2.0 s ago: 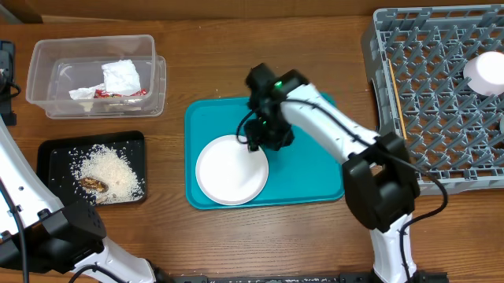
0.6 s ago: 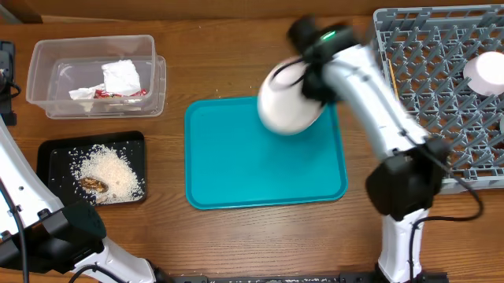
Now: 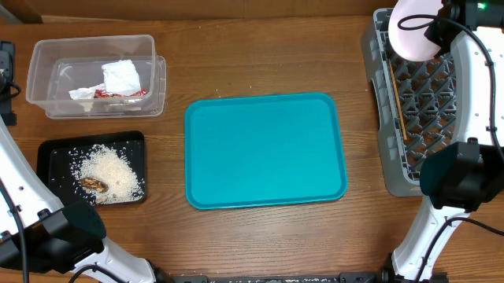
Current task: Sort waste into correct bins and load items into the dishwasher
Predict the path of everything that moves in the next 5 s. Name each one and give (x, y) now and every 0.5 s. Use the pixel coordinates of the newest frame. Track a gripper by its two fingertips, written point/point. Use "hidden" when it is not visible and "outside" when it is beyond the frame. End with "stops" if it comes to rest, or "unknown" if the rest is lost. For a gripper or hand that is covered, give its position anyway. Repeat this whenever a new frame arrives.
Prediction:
pale pink plate: (417, 26) (413, 36) (410, 44) (411, 43) (412, 42) (410, 41) (399, 34) stops
robot's right gripper: (458, 41)/(458, 41) (453, 52)/(453, 52) (424, 61)/(440, 65) (427, 27)/(473, 47) (488, 41)/(488, 41) (435, 42)/(435, 42) (435, 43)/(435, 43) (456, 84)/(457, 84) (380, 148)/(411, 156) (372, 158)/(415, 168) (361, 151)/(401, 154)

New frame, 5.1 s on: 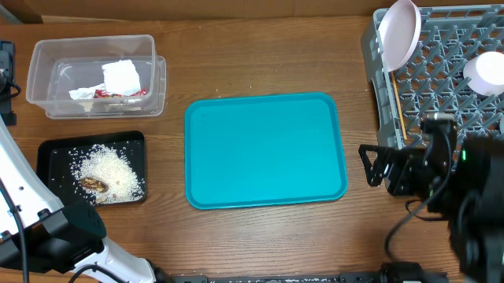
robot's left gripper: (7, 112)/(5, 62) (7, 112)/(5, 63) (7, 112)/(5, 63) (7, 112)/(5, 63) (7, 112)/(5, 63) (7, 112)/(5, 63) (7, 112)/(5, 63) (7, 112)/(5, 63) (6, 113)/(5, 64) (44, 153)/(67, 112) (92, 176)/(117, 139)
robot's right gripper: (360, 150)/(400, 150) (356, 182)/(398, 164) (353, 166)/(397, 147) (361, 158)/(405, 147) (355, 164)/(397, 155) (363, 160)/(405, 157) stops

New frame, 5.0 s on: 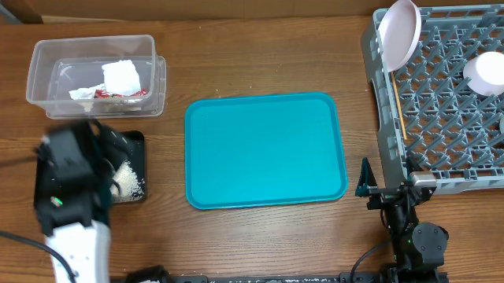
robot's left gripper: (92, 176)/(117, 139) (120, 213)/(146, 183) (140, 178)/(177, 169) (144, 172)/(184, 171) (138, 167)/(180, 166) stops

